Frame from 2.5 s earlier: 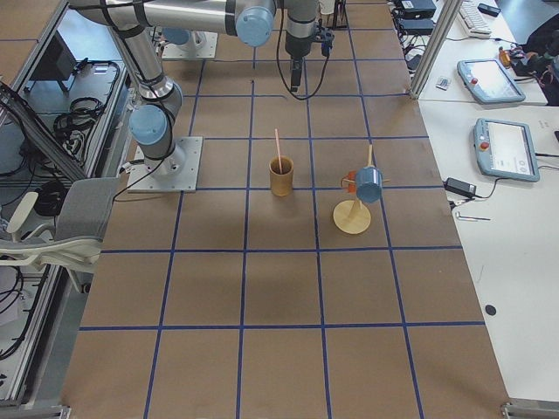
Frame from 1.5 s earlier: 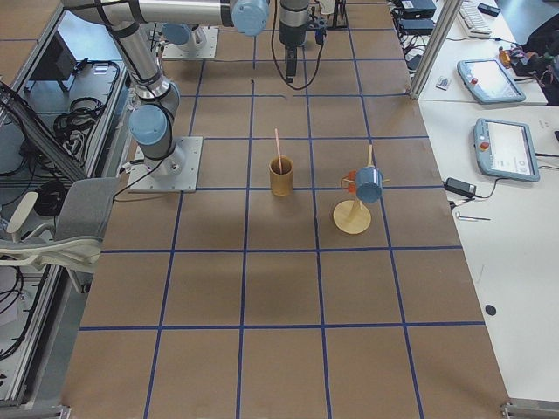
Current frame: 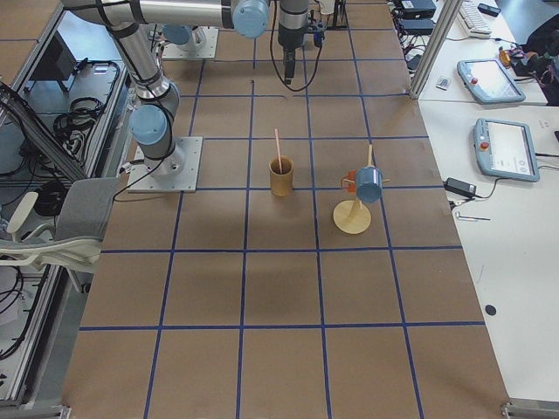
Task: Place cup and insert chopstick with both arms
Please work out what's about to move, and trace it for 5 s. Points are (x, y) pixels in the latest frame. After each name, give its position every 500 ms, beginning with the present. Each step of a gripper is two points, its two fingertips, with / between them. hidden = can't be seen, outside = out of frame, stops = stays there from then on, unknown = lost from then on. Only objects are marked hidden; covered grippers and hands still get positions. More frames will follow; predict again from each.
robot's left gripper: outside outside outside outside outside outside outside/(305, 8) (303, 8)/(305, 17) (299, 14)/(300, 23) (298, 18)/(298, 25) (299, 23)/(299, 24)
robot's right gripper: (287, 65)/(287, 84) (287, 66)/(287, 84) (287, 65)/(287, 84) (287, 65)/(287, 83) (287, 66)/(287, 84) (295, 76)/(291, 95) (301, 99)/(290, 118) (297, 121)/(282, 139) (289, 129)/(274, 145) (282, 135)/(271, 145) (279, 138)/(271, 145)

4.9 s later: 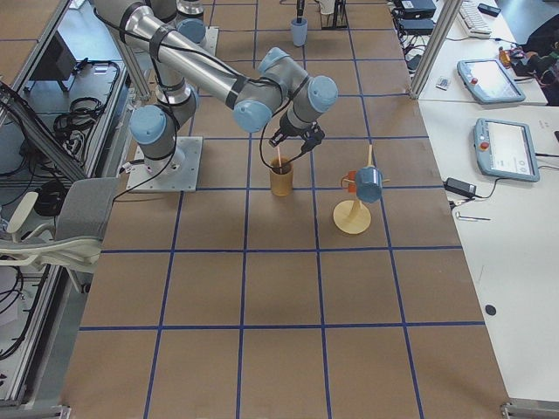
pink chopstick: (279, 159) (285, 158) (291, 157) (292, 156) (290, 155) (288, 154) (285, 156) (282, 157) (291, 124) (300, 92) (308, 63)
tan wooden holder cup: (281, 176) (290, 174) (299, 172) (301, 171) (300, 170) (299, 171) (298, 174) (297, 177) (299, 178) stops
light blue cup: (299, 32) (301, 45) (303, 57) hidden hidden hidden hidden hidden hidden hidden (307, 89)
robot's left gripper: (299, 23)/(299, 24) (305, 25)/(305, 25) (304, 45)/(304, 45) (302, 67)/(302, 67) (301, 76)/(301, 77) (302, 71)/(305, 77) (313, 32)/(316, 43) (318, 5)/(318, 16) (319, 0)/(319, 11) stops
robot's right gripper: (280, 138)/(271, 145) (279, 137)/(273, 142) (279, 137)/(275, 141) (279, 134)/(277, 135) (278, 131)/(277, 132) (273, 131)/(271, 132) (269, 132)/(267, 133) (274, 131)/(272, 132) (282, 124)/(280, 125) (291, 83)/(288, 84) (303, 25)/(301, 27)

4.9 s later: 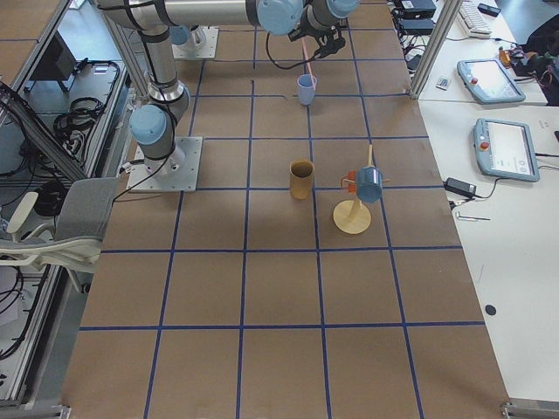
pink chopstick: (308, 63) hidden hidden hidden (314, 51) (312, 53) (308, 58) (304, 65) (302, 70) stops
robot's right gripper: (302, 29)/(300, 31) (314, 18)/(312, 20) (313, 37)/(311, 38) (309, 37)/(307, 37) (312, 33)/(310, 34) (312, 31)/(310, 32) (307, 35)/(305, 35) (309, 36)/(305, 37) (321, 31)/(300, 38) (324, 49)/(306, 63) (309, 68)/(300, 83)

